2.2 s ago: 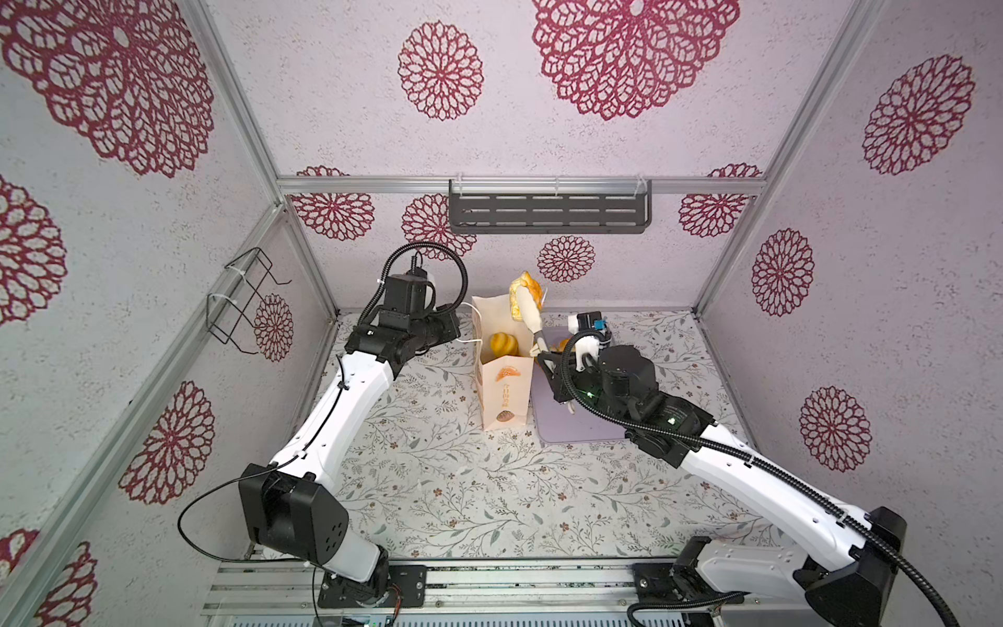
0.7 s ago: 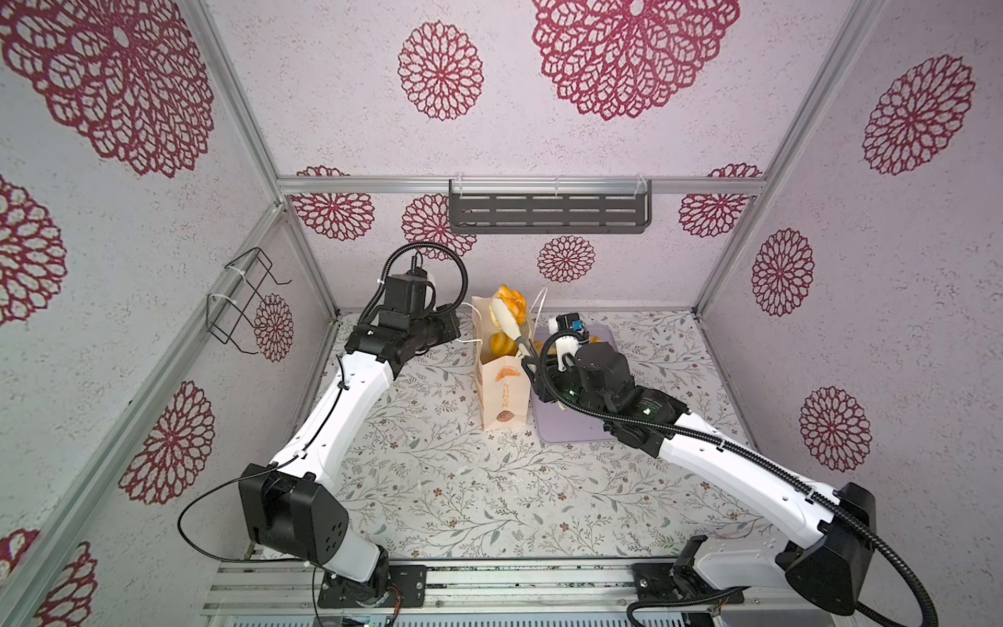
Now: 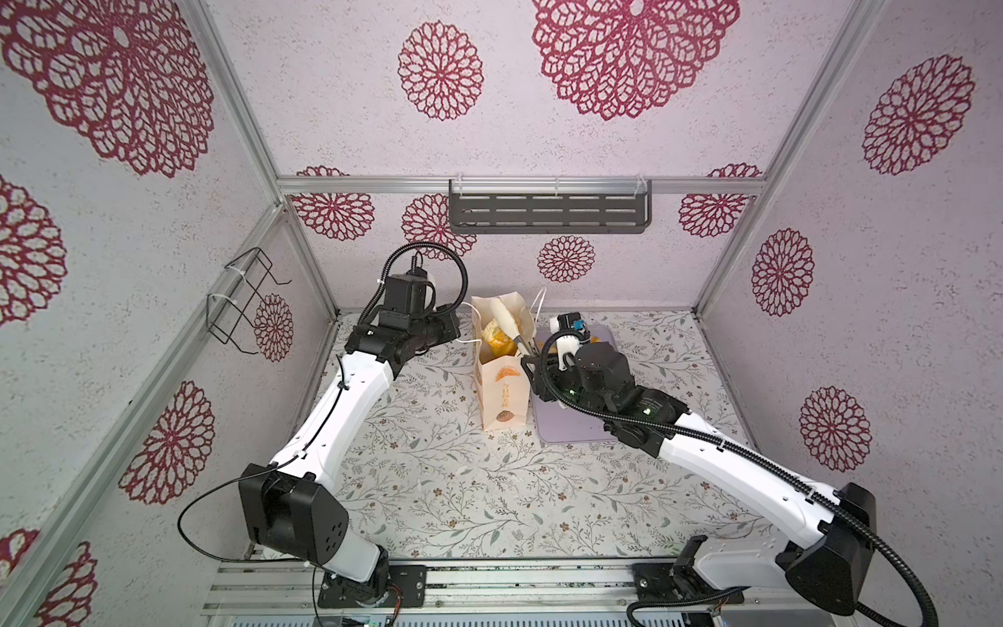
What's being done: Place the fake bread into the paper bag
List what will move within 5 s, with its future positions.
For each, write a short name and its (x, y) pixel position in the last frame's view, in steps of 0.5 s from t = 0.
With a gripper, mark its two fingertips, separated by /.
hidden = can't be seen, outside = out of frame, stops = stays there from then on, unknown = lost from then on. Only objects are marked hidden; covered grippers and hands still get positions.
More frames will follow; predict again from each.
cream-tipped tongs: (525, 345) (528, 340) (548, 335) (571, 346) (602, 363) (613, 374) (607, 382) (597, 386) (591, 382) stops
robot's right gripper: (522, 362)/(541, 358) (526, 358)/(545, 354) (540, 351)/(560, 348) (562, 364)/(583, 362) (593, 380)/(617, 379) (611, 392)/(635, 394) (600, 406)/(622, 405) (593, 402)/(611, 400) (588, 400)/(604, 397) (584, 398)/(600, 394) (584, 392)/(597, 388)

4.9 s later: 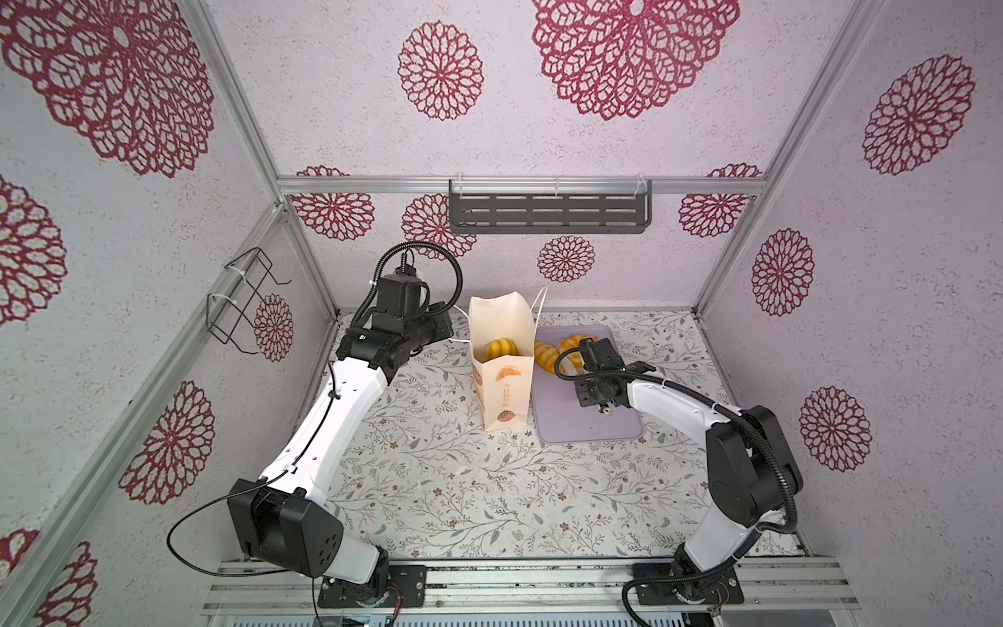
yellow bread loaf: (572, 354) (574, 353) (578, 346) (585, 341) (587, 331) (586, 326) (583, 319) (578, 312) (569, 301) (567, 288) (563, 281)
cream-tipped tongs: (588, 376) (586, 376) (596, 379) (603, 381) (604, 376) (603, 375) (602, 372) (599, 368) (591, 362) (589, 351) (586, 344)
robot's right gripper: (583, 392)/(598, 388) (586, 392)/(595, 390) (592, 391)/(601, 389) (597, 397)/(606, 397) (600, 387)/(609, 387) (597, 385)/(606, 386) (595, 380)/(604, 381) (591, 377)/(599, 378) (584, 371)/(592, 370) (583, 362)/(592, 361) (581, 357)/(590, 357)

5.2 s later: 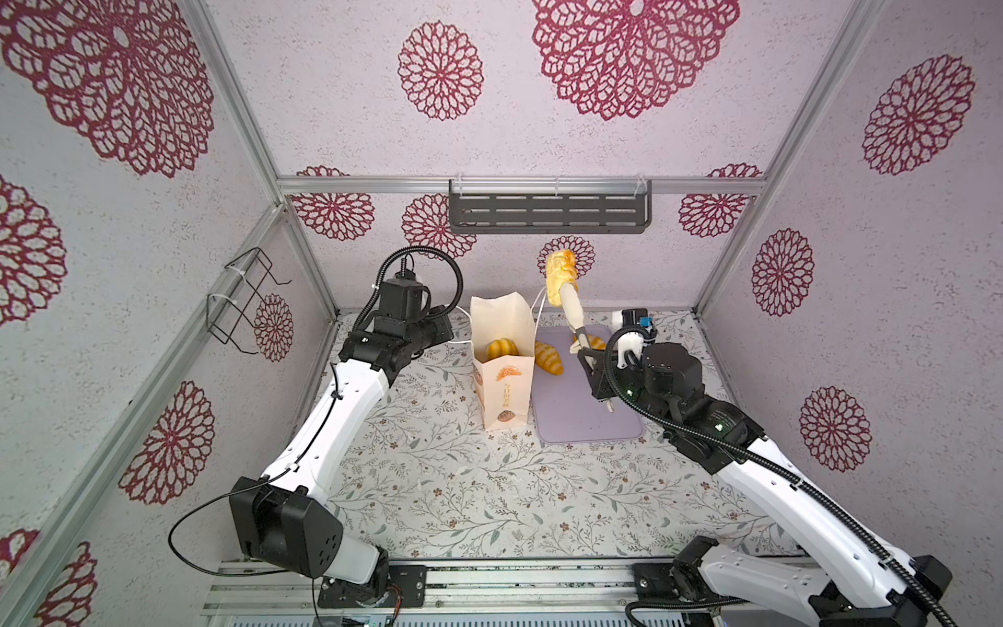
yellow bread loaf: (561, 277) (535, 283) (514, 290) (503, 301) (499, 313) (497, 328) (496, 344) (495, 354) stops
cream-tipped tongs: (585, 342) (565, 348) (548, 356) (537, 365) (533, 373) (544, 370) (558, 367) (576, 363) (602, 362) (607, 373) (596, 384)
robot's right gripper: (579, 354)/(588, 353) (556, 360)/(565, 358) (539, 369)/(549, 366) (534, 375)/(544, 372) (530, 382)/(541, 378) (530, 382)/(549, 377) (545, 382)/(564, 377) (566, 377)/(586, 372) (599, 373)/(618, 371) (601, 384)/(620, 381) (585, 395)/(602, 390)

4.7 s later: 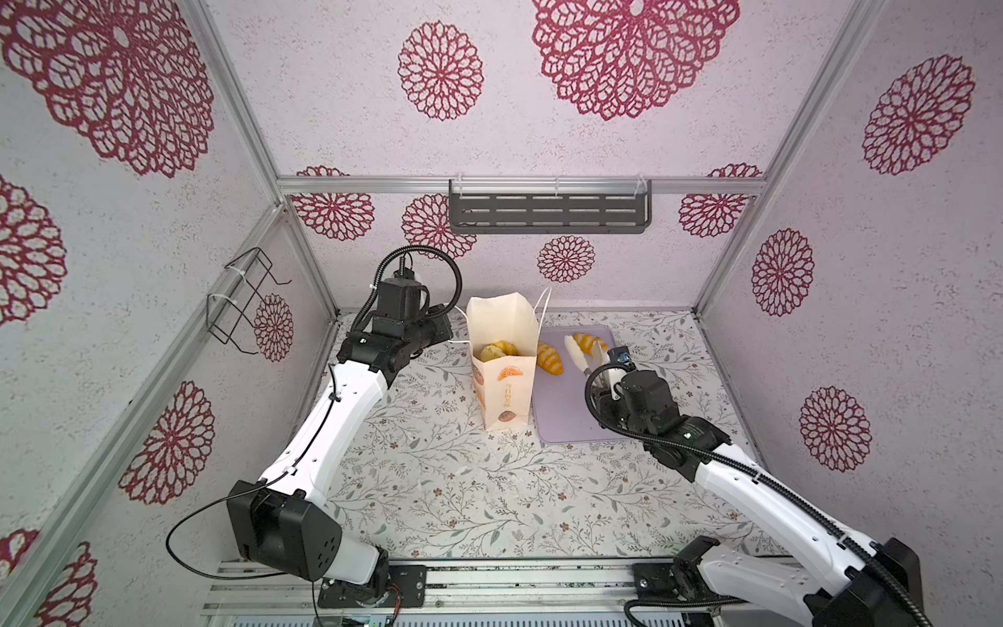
orange croissant: (547, 357) (547, 357) (547, 357) (547, 357) (547, 357) (547, 357) (548, 356) (557, 351) (565, 348) (574, 344) (585, 333)
cream-tipped tongs: (603, 379) (592, 387) (588, 386) (578, 387) (573, 385) (570, 382) (572, 382) (581, 386) (587, 390) (594, 390) (600, 385)
robot's right gripper: (592, 391)/(610, 387) (583, 399)/(598, 394) (586, 398)/(602, 393) (577, 401)/(595, 394) (569, 398)/(586, 390) (567, 394)/(579, 388) (569, 393)/(576, 389) (577, 398)/(585, 396) (581, 397)/(589, 396) (587, 399)/(596, 398) (593, 390)/(601, 391)

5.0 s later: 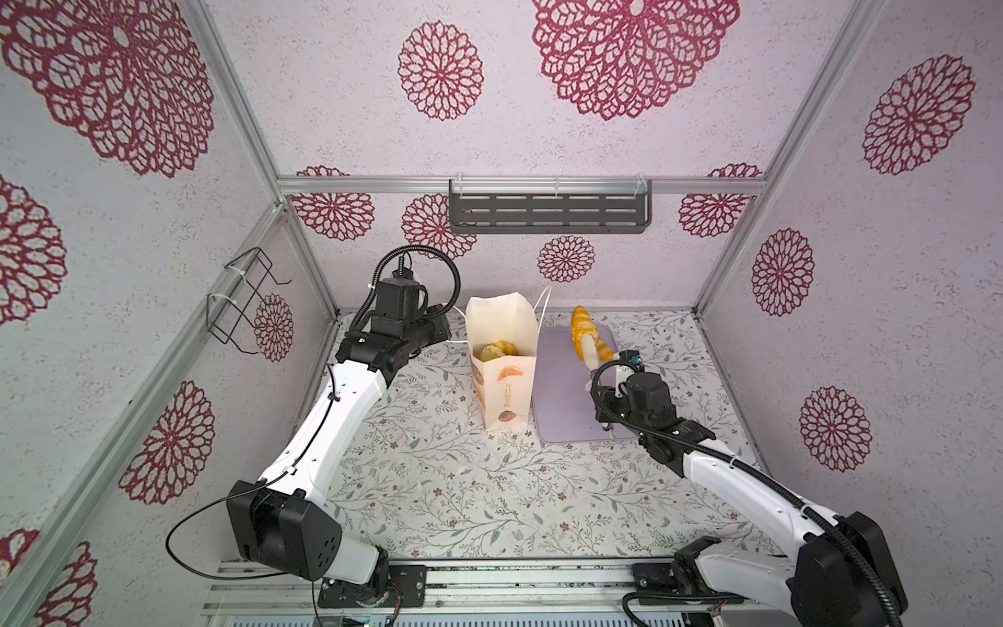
orange croissant: (585, 334) (585, 327) (586, 320) (578, 309) (566, 297) (554, 286) (528, 291) (511, 299) (508, 307) (497, 317) (495, 326)
cream-tipped tongs: (600, 386) (600, 381) (599, 377) (593, 372) (586, 366) (576, 359) (555, 361) (541, 363) (541, 367) (542, 365) (550, 362)
robot's right gripper: (593, 391)/(601, 391) (596, 384)/(605, 385) (593, 381)/(601, 381) (586, 370)/(594, 370) (575, 373)/(584, 372) (569, 366)/(577, 364) (548, 372)/(556, 369) (536, 373)/(544, 370) (535, 376)/(547, 372) (535, 376)/(548, 371) (548, 368)/(565, 363)

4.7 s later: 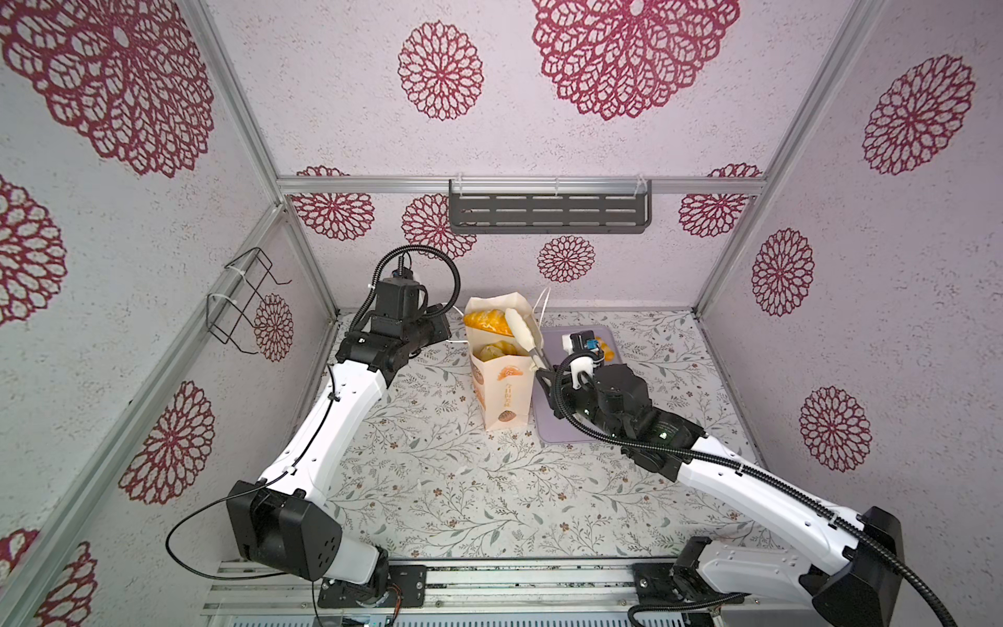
cream-tipped tongs: (542, 364) (556, 360) (570, 356) (601, 344) (623, 338) (622, 346) (625, 350) (624, 353) (620, 354) (617, 354) (612, 352)
robot's right gripper: (537, 374)/(551, 369) (554, 365)/(572, 360) (559, 367)/(578, 362) (583, 357)/(606, 352) (619, 347)/(643, 344) (617, 357)/(641, 350) (626, 365)/(647, 356) (628, 365)/(648, 357) (626, 367)/(644, 358) (623, 370)/(640, 360) (615, 367)/(631, 356)

